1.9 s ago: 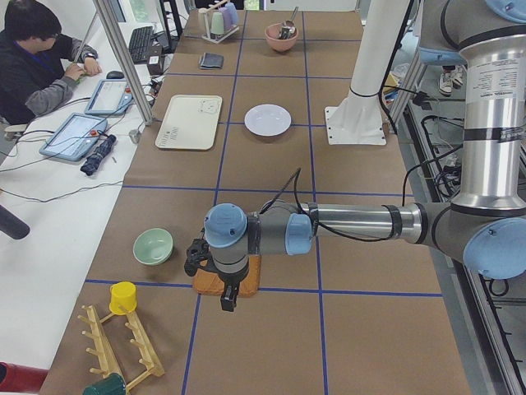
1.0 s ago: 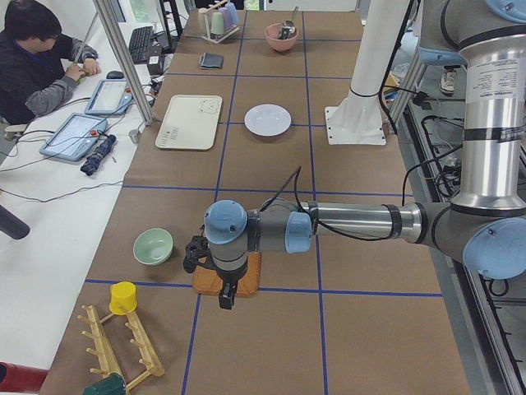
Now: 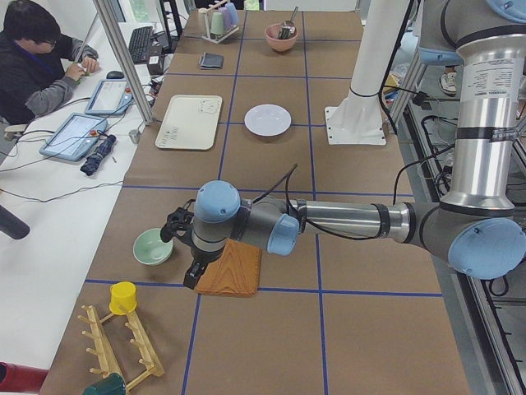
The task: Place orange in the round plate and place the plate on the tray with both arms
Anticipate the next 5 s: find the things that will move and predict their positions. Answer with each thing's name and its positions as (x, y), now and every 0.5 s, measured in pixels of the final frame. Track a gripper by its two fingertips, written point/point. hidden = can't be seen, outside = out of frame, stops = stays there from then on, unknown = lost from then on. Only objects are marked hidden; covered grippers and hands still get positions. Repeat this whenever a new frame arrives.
orange: hidden hidden (234, 221) (234, 221) (234, 221) (234, 221) (234, 221) (234, 219) (233, 201) (232, 182) (235, 155)
robot's left gripper: (194, 284)/(211, 256) (183, 265)/(203, 240) (187, 236)/(202, 212) (209, 220)/(218, 197) (222, 220)/(229, 200) (231, 223)/(237, 204) (233, 229)/(239, 211) (229, 235)/(236, 217) (229, 231)/(235, 216) (230, 209)/(236, 194) (228, 164)/(231, 149)
robot's right gripper: (261, 4)/outside (256, 3)/outside (248, 11)/(247, 6) (250, 23)/(251, 17) (260, 41)/(261, 32) (263, 47)/(264, 37) (263, 47)/(264, 38) (263, 48)/(264, 38) (263, 48)/(264, 38) (264, 50)/(264, 41) (266, 58)/(262, 51)

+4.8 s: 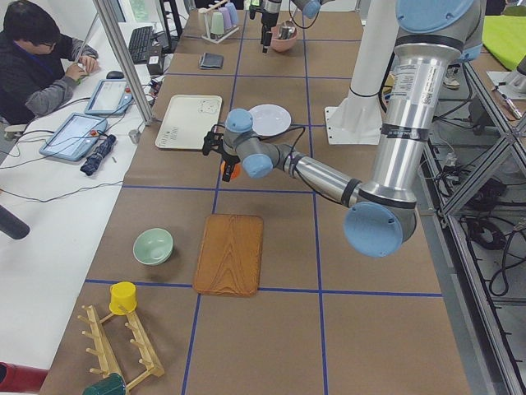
orange: (231, 170) (242, 127) (253, 120) (264, 116) stops
robot's left gripper: (226, 180)/(231, 165) (238, 138)/(240, 124) (260, 127)/(260, 116) (267, 125)/(266, 115) (266, 126)/(266, 115) (257, 118)/(259, 104) (226, 143)/(233, 129) (193, 194)/(207, 178) (197, 270)/(208, 243) (219, 323)/(229, 290) (228, 327)/(236, 293)
robot's right gripper: (265, 55)/(263, 47) (268, 64)/(263, 58) (270, 68)/(266, 62) (271, 70)/(268, 64) (271, 70)/(268, 64) (267, 69)/(268, 64) (265, 69)/(269, 65) (268, 74)/(274, 73) (273, 80)/(279, 80) (278, 93)/(286, 94) (278, 104)/(286, 105)

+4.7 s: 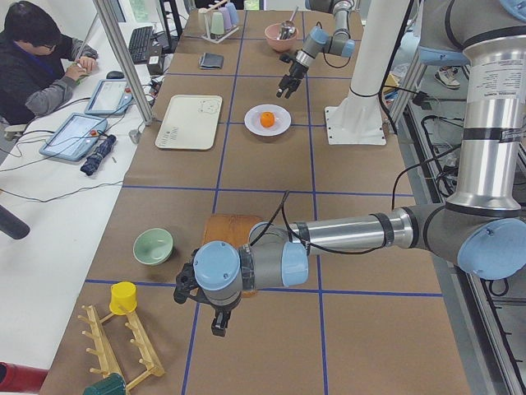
orange: (267, 119) (267, 119) (267, 119) (267, 119) (267, 119) (267, 119) (266, 120) (265, 122) (262, 122) (254, 119) (239, 114)
white round plate: (268, 120) (268, 120) (268, 120) (268, 120) (268, 120) (267, 120) (266, 121) (265, 122) (263, 121) (258, 114) (244, 108)
robot's left gripper: (224, 325)/(233, 291) (231, 329)/(238, 295) stops
robot's right gripper: (278, 99)/(286, 100) (278, 106)/(286, 106) (278, 110)/(284, 110) (278, 112)/(283, 112) (277, 113)/(283, 113) (277, 114)/(282, 114) (276, 116)/(281, 116) (276, 116)/(278, 116) (273, 108)/(274, 109) (269, 100)/(269, 101) (256, 90)/(256, 91)

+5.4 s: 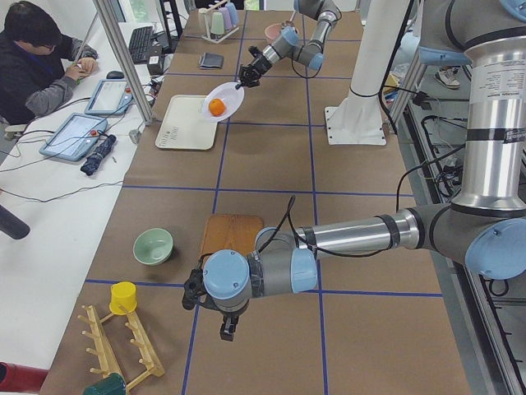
orange: (216, 107) (204, 109) (192, 111) (183, 113) stops
white round plate: (223, 102) (210, 105) (197, 109) (188, 112) (189, 114) stops
robot's left gripper: (231, 329)/(239, 295) (231, 329)/(239, 294) (231, 328)/(239, 293) (229, 326)/(238, 292) (230, 318)/(234, 284) (241, 299)/(239, 266) (246, 288)/(246, 257) (251, 289)/(250, 259) (255, 291)/(254, 260) (259, 293)/(257, 262) (261, 295)/(259, 264)
robot's right gripper: (238, 91)/(238, 91) (210, 98)/(211, 98) (203, 102)/(203, 102) (198, 97)/(206, 104) (197, 90)/(211, 96) (214, 78)/(224, 76) (226, 49)/(228, 40) (240, 16)/(237, 7) (255, 3)/outside (264, 6)/outside (265, 5)/outside

